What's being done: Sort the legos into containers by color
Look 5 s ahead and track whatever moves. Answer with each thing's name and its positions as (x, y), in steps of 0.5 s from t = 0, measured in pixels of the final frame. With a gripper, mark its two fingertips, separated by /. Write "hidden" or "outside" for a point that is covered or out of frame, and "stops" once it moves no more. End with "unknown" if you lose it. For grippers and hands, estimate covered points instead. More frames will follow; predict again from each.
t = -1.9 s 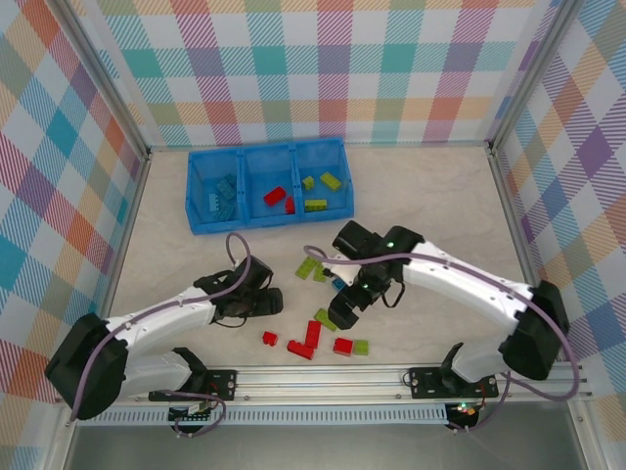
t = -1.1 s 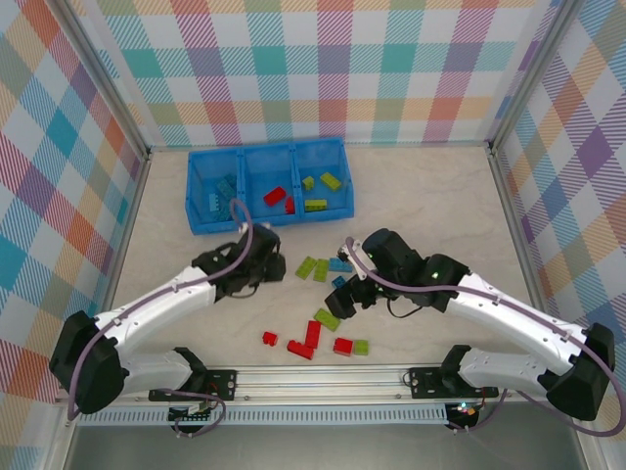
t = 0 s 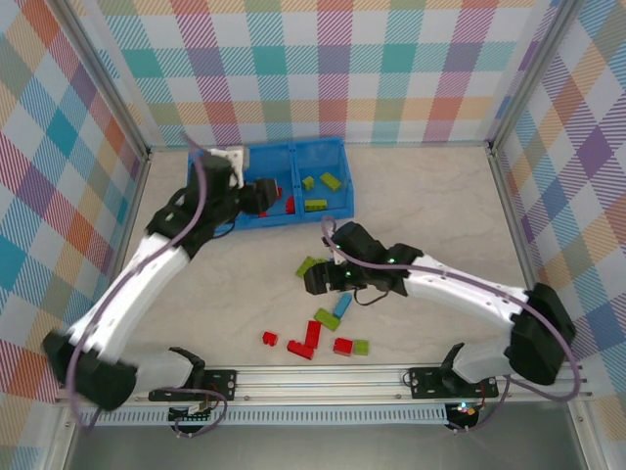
long green brick: (306, 267) (306, 267) (306, 267) (302, 267) (322, 269) hidden hidden (312, 193) stops
long green brick: (321, 270) (321, 270) (321, 270) (322, 269) hidden (340, 268) stops
long blue brick: hidden (340, 264) (340, 264) (340, 264) (356, 263) (358, 261) hidden hidden hidden hidden (358, 261)
robot's left gripper: (249, 187)/(271, 186) (236, 280)/(256, 307) (245, 273)/(264, 302) (244, 272)/(265, 301) (263, 284)/(276, 320) (277, 294)/(287, 330) (270, 285)/(288, 317) (279, 282)/(297, 313) (270, 281)/(286, 317) stops
robot's right gripper: (309, 283)/(334, 278) (276, 261)/(301, 263) (289, 269)/(312, 271) (293, 264)/(307, 265) (319, 269)/(328, 270) (330, 196)/(340, 196) (318, 191)/(335, 191) (341, 233)/(360, 233) (328, 275)/(349, 273) stops

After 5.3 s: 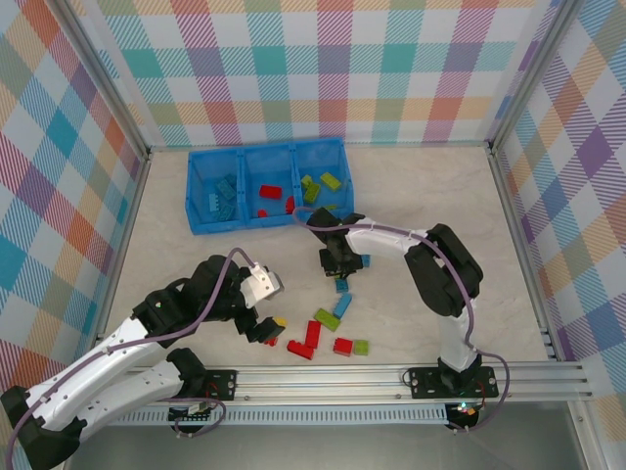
long green brick: (338, 268) hidden hidden hidden (339, 198) stops
long blue brick: (358, 261) (358, 259) (358, 259) (358, 259) (358, 259) hidden hidden hidden hidden hidden (211, 217)
robot's left gripper: (268, 285)/(284, 320) (264, 286)/(279, 323) (252, 278)/(272, 313) (246, 260)/(280, 273) (319, 261)/(352, 263) (344, 255)/(374, 261) (349, 255)/(367, 258) (279, 183)/(299, 178) (208, 196)/(227, 184) (205, 190)/(229, 176) (312, 252)/(338, 253)
robot's right gripper: (333, 272)/(342, 270) (315, 214)/(323, 212) (314, 190)/(329, 187) (339, 228)/(370, 220) (378, 295)/(413, 295) (386, 299)/(422, 302) (382, 291)/(416, 295) (375, 287)/(404, 289) (374, 286)/(403, 288) (370, 283)/(399, 286) (370, 276)/(399, 279)

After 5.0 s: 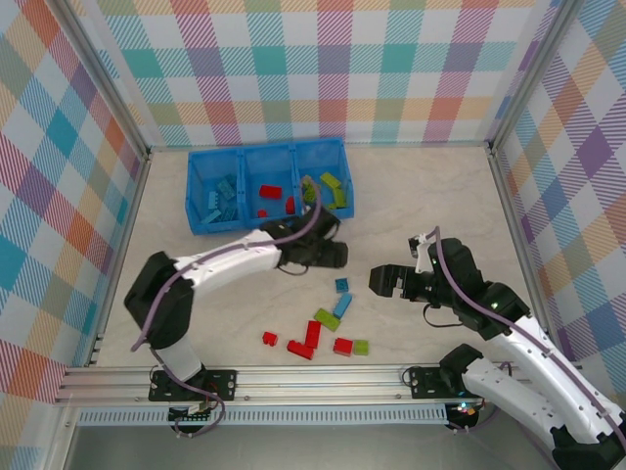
small blue brick: (341, 285) hidden hidden hidden hidden hidden (224, 199) stops
long blue brick: (342, 305) (342, 305) (342, 305) (342, 305) (342, 305) (342, 305) (342, 305) (342, 305) (342, 305) (343, 304) (341, 288)
robot's left gripper: (313, 253)/(339, 255) (321, 285)/(346, 287) (325, 281)/(350, 282) (335, 267)/(347, 269) (331, 254)/(340, 255) (227, 189)/(236, 184) (207, 198)/(225, 188) (275, 194)/(296, 195) (331, 277)/(350, 289) (331, 303)/(346, 312) (341, 298)/(346, 301)
robot's right gripper: (370, 276)/(399, 279) (371, 276)/(400, 279) (371, 277)/(400, 280) (372, 279)/(401, 281) (364, 283)/(390, 284) (349, 291)/(372, 293) (350, 290)/(373, 291) (360, 277)/(386, 279) (368, 274)/(395, 276) (368, 277)/(395, 280) (366, 284)/(392, 287)

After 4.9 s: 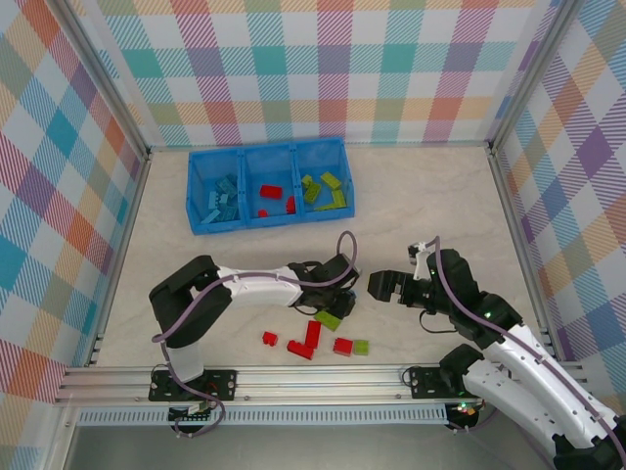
long blue brick: (347, 301) (322, 250) hidden hidden hidden (208, 200) stops
square green brick: (361, 347) (361, 347) (361, 347) (361, 347) (361, 347) hidden (360, 347) hidden hidden (349, 340) hidden
square red brick: (343, 347) (343, 347) (343, 347) (343, 347) (343, 347) (343, 347) (339, 347) (336, 347) (333, 346) (326, 344) (324, 344)
robot's left gripper: (341, 302)/(346, 305) (302, 235)/(309, 236) (213, 195)/(221, 192) (197, 194)/(218, 185) (240, 181)/(275, 192) (267, 262)/(272, 304) (276, 273)/(273, 316) stops
robot's right gripper: (368, 281)/(395, 284) (353, 300)/(378, 302) (345, 309)/(371, 307) (351, 303)/(380, 302) (353, 337)/(386, 329) (354, 348)/(378, 340) (349, 346)/(365, 342) (359, 345)/(379, 340) (348, 351)/(368, 346) (339, 347)/(353, 343) (349, 345)/(368, 332)

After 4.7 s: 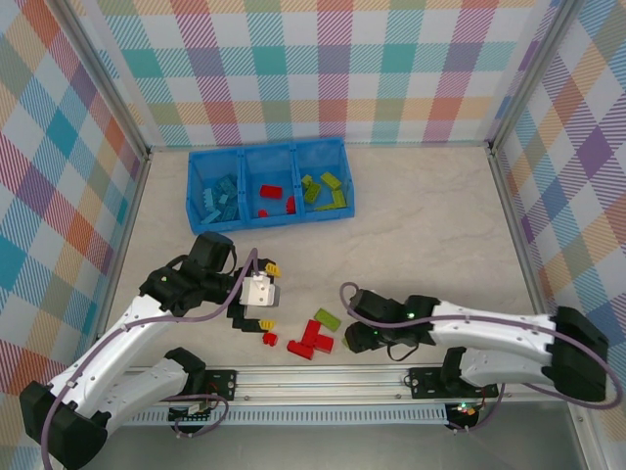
square green brick: (349, 340) hidden hidden hidden (324, 184) (324, 184) (324, 184) (324, 184) hidden hidden hidden
robot's left gripper: (279, 278)/(274, 319) (279, 276)/(275, 318) (280, 278)/(275, 319) (281, 274)/(277, 316) (282, 267)/(282, 309) (283, 273)/(281, 314) (284, 286)/(275, 326) (284, 287)/(275, 327) (284, 287)/(275, 327) (285, 287)/(277, 328) (278, 247)/(290, 283)
robot's right gripper: (352, 340)/(370, 333) (347, 350)/(366, 337) (348, 332)/(356, 327) (338, 212)/(347, 211) (320, 200)/(336, 198) (323, 270)/(339, 262) (328, 325)/(344, 313) (326, 328)/(340, 318) (333, 312)/(341, 306) (317, 210)/(325, 208) (313, 192)/(328, 190)

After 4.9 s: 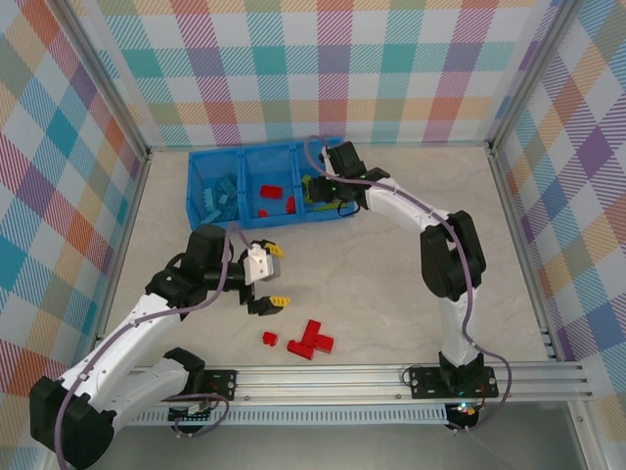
long red brick: (271, 192) (271, 192) (271, 192) (271, 192) (271, 192) hidden (271, 192) (271, 203) stops
long red brick: (311, 333) (311, 333) (311, 333) (311, 333) (310, 331) (283, 245) (270, 190) hidden (272, 179) stops
robot's left gripper: (283, 258)/(288, 297) (267, 229)/(291, 253) (300, 283)/(328, 291) (299, 318)/(323, 321) (305, 323)/(315, 324) (288, 243)/(298, 242) (254, 172)/(264, 169) (255, 176)/(273, 170) (304, 277)/(326, 281) (311, 329)/(343, 345) (318, 337)/(335, 346)
robot's right gripper: (313, 191)/(327, 189) (325, 199)/(348, 194) (360, 291)/(384, 284) (362, 305)/(388, 302) (363, 307)/(389, 305) (363, 298)/(388, 295) (368, 294)/(393, 292) (368, 294)/(394, 292) (372, 291)/(399, 290) (375, 299)/(403, 301) (377, 307)/(405, 309)

